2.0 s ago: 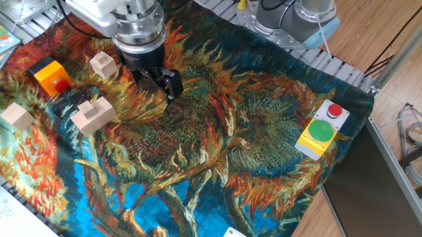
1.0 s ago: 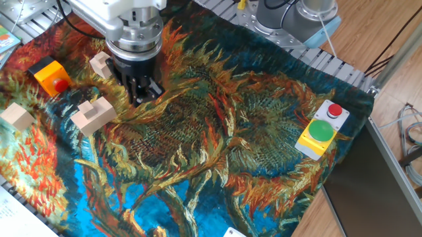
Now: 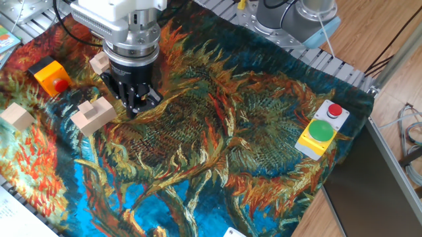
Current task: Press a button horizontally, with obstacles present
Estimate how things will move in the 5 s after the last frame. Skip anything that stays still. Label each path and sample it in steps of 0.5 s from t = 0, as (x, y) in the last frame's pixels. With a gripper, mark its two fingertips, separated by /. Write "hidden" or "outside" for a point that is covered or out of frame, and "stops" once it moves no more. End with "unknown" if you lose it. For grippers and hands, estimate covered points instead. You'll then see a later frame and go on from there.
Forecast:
gripper: (132, 114)/(131, 114) (145, 118)/(144, 118) (153, 120)/(149, 118) (151, 111)/(149, 110) (152, 97)/(130, 90) (147, 100)/(134, 95) (135, 98)/(134, 98) (137, 98)/(136, 98) (126, 89)/(126, 89) (118, 79)/(118, 79) (107, 77)/(106, 77)

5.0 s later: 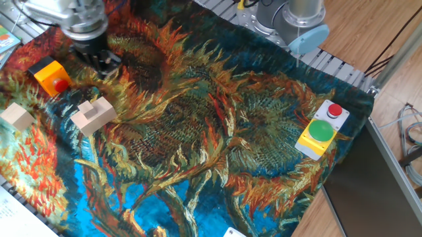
gripper: (103, 77)/(103, 77) (90, 75)/(89, 75) (82, 79)/(81, 79) (76, 85)/(76, 85) (76, 84)/(76, 84) (71, 90)/(70, 90) (70, 93)/(70, 93) (66, 92)/(66, 92) (64, 90)/(64, 90) stops

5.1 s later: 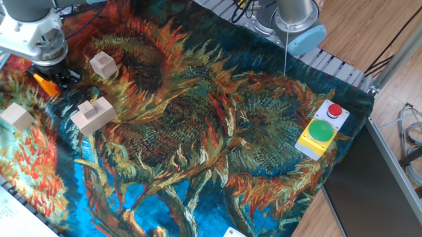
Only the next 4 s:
gripper: (65, 89)/(64, 89) (68, 85)/(68, 84) (69, 81)/(69, 81) (75, 83)/(75, 83) (89, 81)/(88, 81) (101, 91)/(100, 91) (120, 103)/(119, 102) (133, 122)/(132, 122) (133, 121)/(133, 121)

